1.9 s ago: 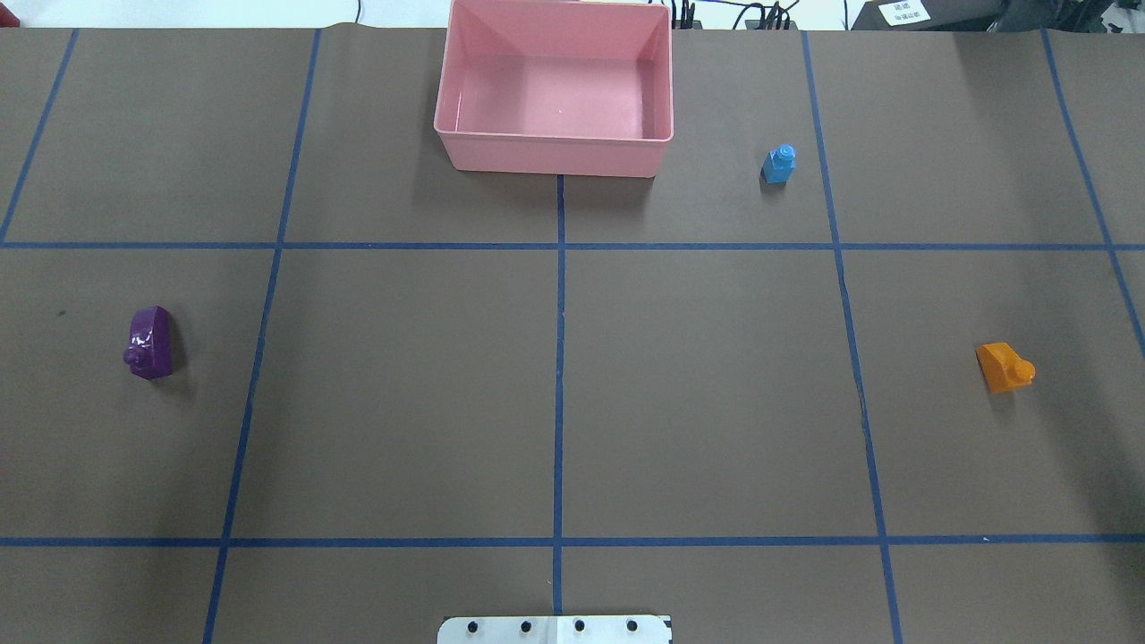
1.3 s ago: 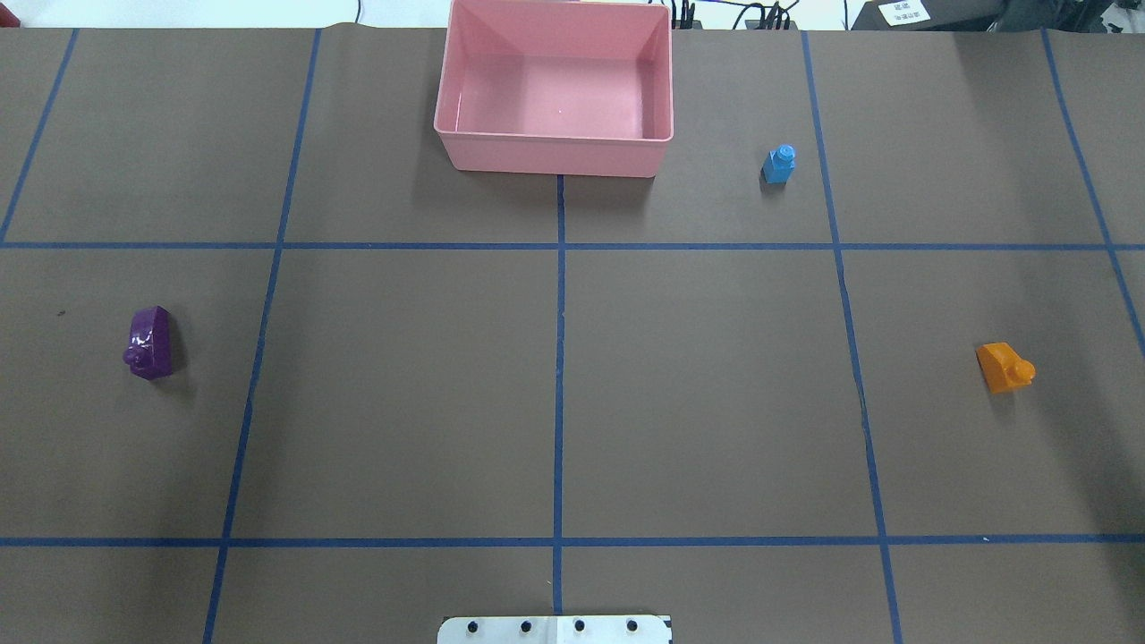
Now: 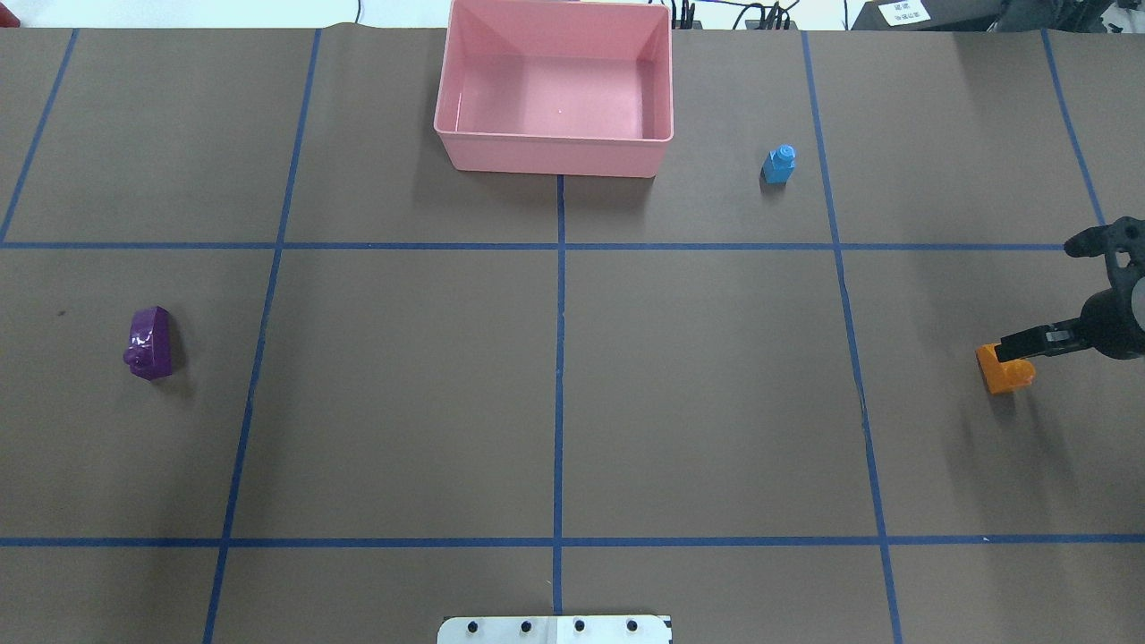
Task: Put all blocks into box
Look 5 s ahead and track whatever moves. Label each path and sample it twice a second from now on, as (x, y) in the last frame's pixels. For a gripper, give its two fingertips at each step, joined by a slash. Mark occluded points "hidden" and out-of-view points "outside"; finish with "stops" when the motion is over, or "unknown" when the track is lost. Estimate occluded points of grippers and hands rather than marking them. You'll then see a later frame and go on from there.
orange block: (1005, 367) (1006, 367) (1004, 363) (991, 349) (910, 272) (776, 143) (670, 50) hidden hidden (589, 136) (589, 136)
robot's right gripper: (1004, 353)/(1068, 344) (991, 368)/(1051, 358) (1000, 369)/(1027, 364) (980, 348)/(1002, 343) (891, 240)/(914, 237) (760, 126)/(786, 125) (652, 44)/(677, 45) (622, 57)/(646, 57) (614, 67)/(649, 66) (603, 42)/(669, 43) (645, 38)/(714, 41)

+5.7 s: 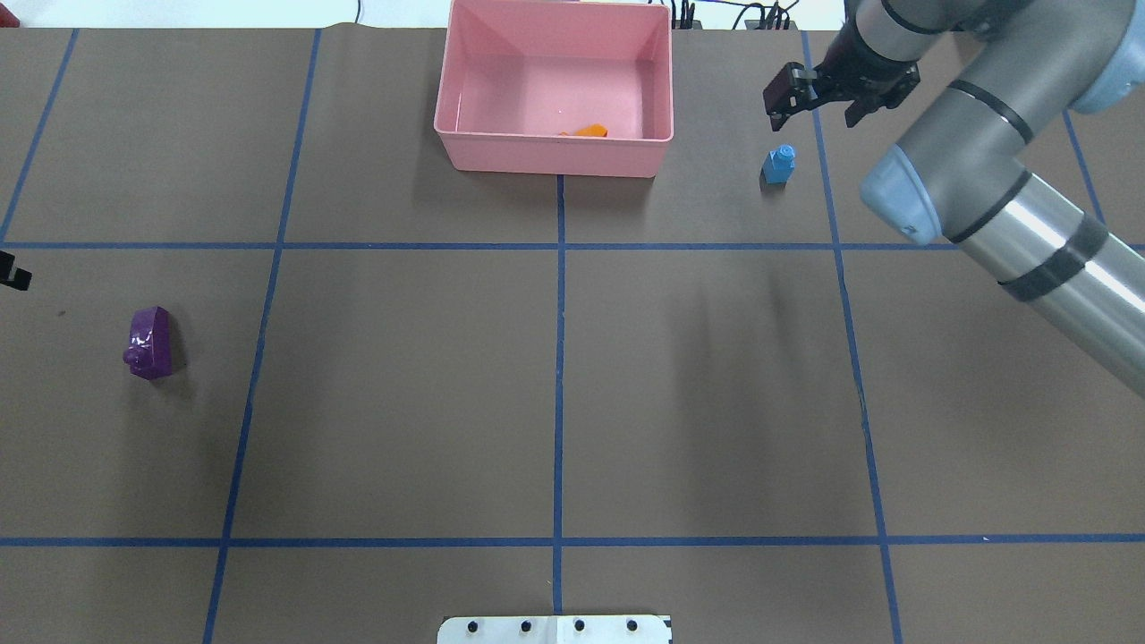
purple block: (149, 342) (149, 342) (149, 343) (149, 343) (167, 330) (256, 259) (371, 149) (444, 61) (462, 63) (470, 82) (477, 101)
robot's left gripper: outside/(60, 295) (84, 333)/(154, 324) (108, 351)/(176, 340) (137, 351)/(164, 347) (158, 338)/(183, 335) (251, 254)/(275, 252) (374, 150)/(398, 147) (435, 55)/(459, 51) (456, 31)/(480, 27) (450, 39)/(508, 33) (360, 83)/(423, 84)
robot's right gripper: (802, 145)/(869, 140) (862, 187)/(929, 177) (868, 190)/(935, 180) (868, 190)/(935, 180) (868, 191)/(934, 180) (868, 191)/(935, 180) (869, 191)/(936, 181) (868, 191)/(935, 181) (867, 191)/(934, 181) (867, 193)/(934, 183) (851, 191)/(912, 182)

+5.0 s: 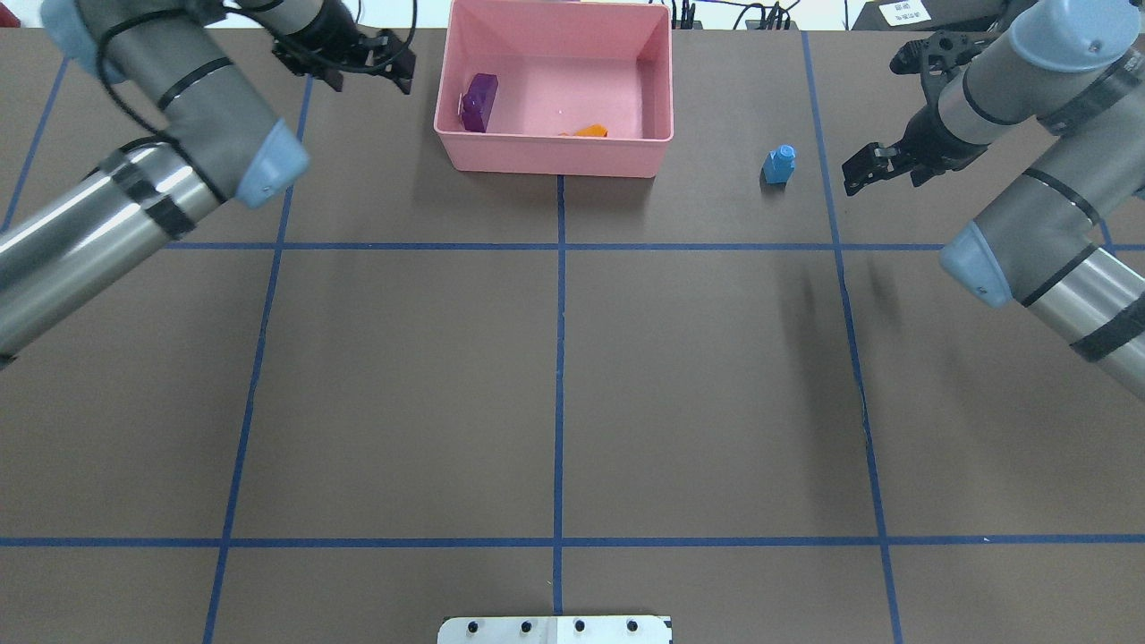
small blue block: (778, 165) (778, 165) (778, 165) (775, 157) (769, 145) (721, 79) (621, 28) (603, 112) stops
robot's left gripper: (353, 86)/(415, 87) (174, 175)/(230, 195) (153, 189)/(209, 211) (154, 191)/(211, 213) (155, 192)/(212, 214) (156, 192)/(213, 214) (157, 191)/(213, 214) (155, 192)/(212, 215) (100, 234)/(158, 256) (34, 301)/(93, 324) (13, 382)/(65, 412)
robot's right gripper: (849, 190)/(910, 181) (788, 171)/(846, 165) (747, 165)/(804, 160) (746, 166)/(792, 162) (754, 131)/(776, 130) (696, 50)/(720, 53) (611, 17)/(636, 22) (596, 11)/(643, 20) (599, 5)/(669, 17) (671, 31)/(749, 33) (817, 138)/(900, 133)

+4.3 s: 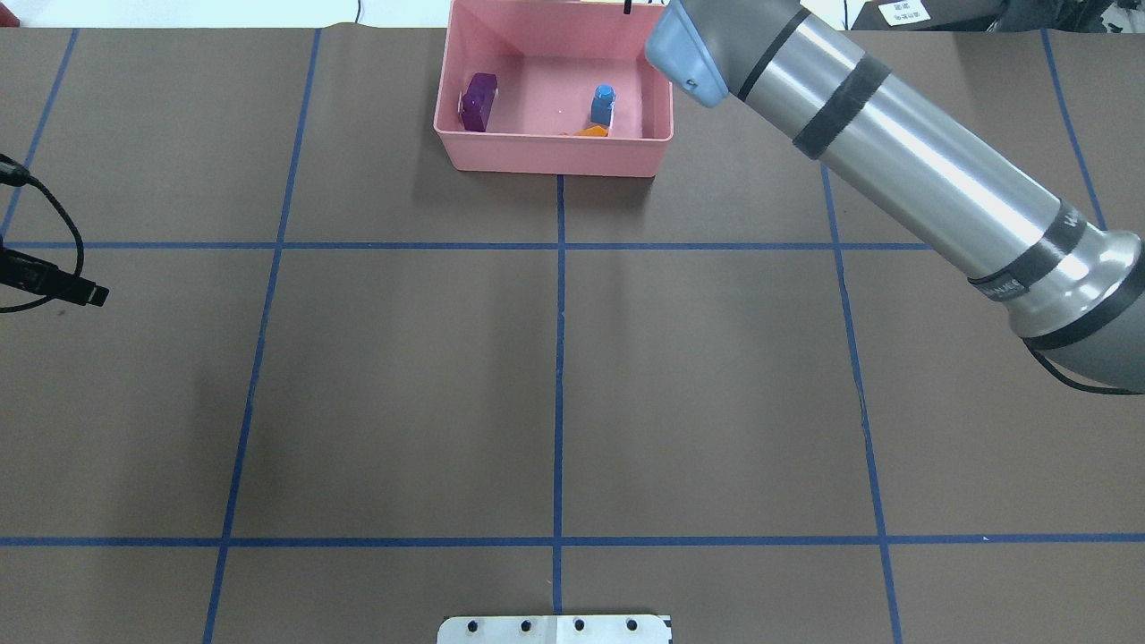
long blue block: hidden hidden hidden hidden hidden hidden hidden hidden (126, 627) (200, 568) (327, 393)
robot's left gripper: (51, 277)/(111, 299) (14, 349)/(69, 376) (38, 432)/(88, 467) (16, 538)/(62, 587) (10, 617)/outside outside outside outside (121, 642)/outside (234, 498)/(257, 504) (320, 352)/(343, 351)
robot's right gripper: (632, 12)/(706, 19) (758, 92)/(838, 89) (906, 210)/(990, 200) (1046, 317)/(1131, 302) (1119, 381)/outside (1125, 388)/outside (1124, 388)/outside (1123, 386)/outside (1105, 368)/outside (1085, 350)/outside (1080, 345)/outside

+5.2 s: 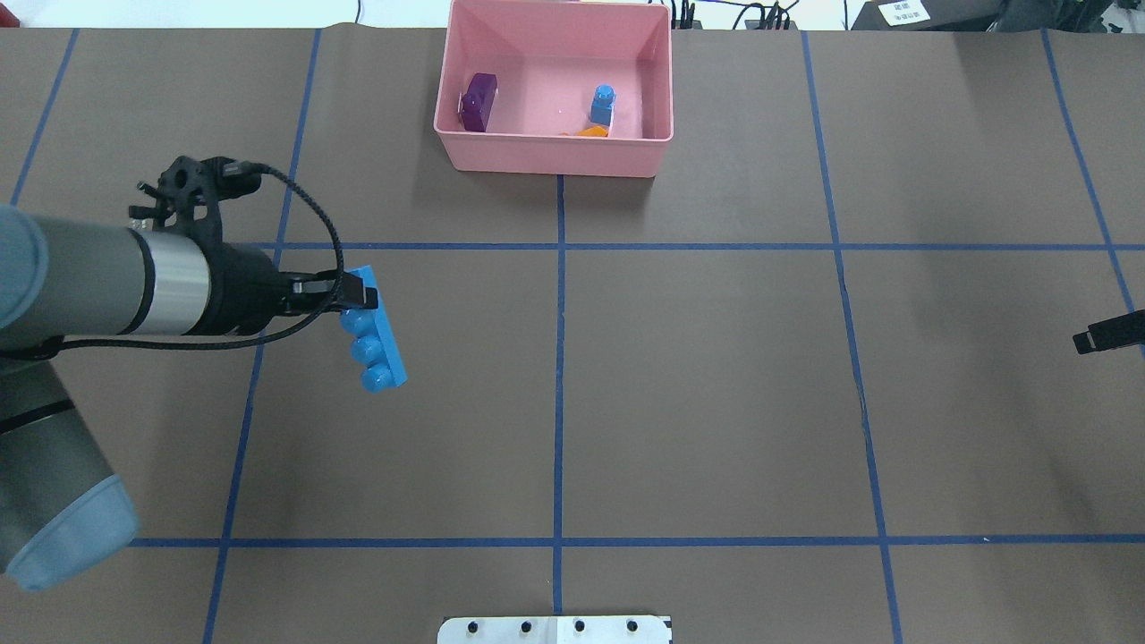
long blue block: (372, 329) (436, 255) (495, 156) (511, 54) (500, 42) (515, 59) (555, 101) (567, 115) stops
robot's left gripper: (353, 304)/(377, 300) (445, 191)/(472, 185) (492, 94)/(519, 87) (495, 33)/(521, 25) (476, 23)/(500, 15) (484, 25)/(519, 13) (469, 54)/(538, 41) (290, 100)/(363, 112) (13, 137)/(76, 172) outside outside
robot's right gripper: (1079, 344)/outside (1079, 344)/outside (1079, 344)/outside (1082, 346)/outside outside outside outside outside outside outside outside

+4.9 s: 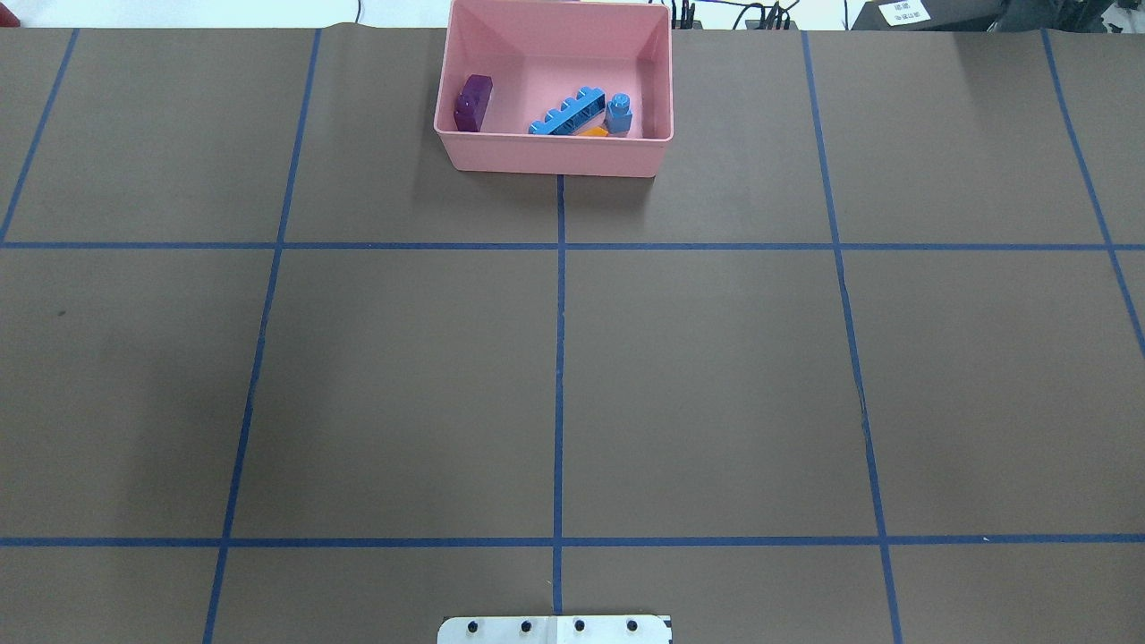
green block: hidden hidden hidden hidden hidden hidden hidden (1110, 289) (947, 189) (769, 105) (632, 42)
robot's right gripper: outside outside outside outside outside outside outside (1104, 286)/(1128, 277) (935, 179)/(961, 174) (735, 93)/(763, 92) (619, 43)/(645, 45)

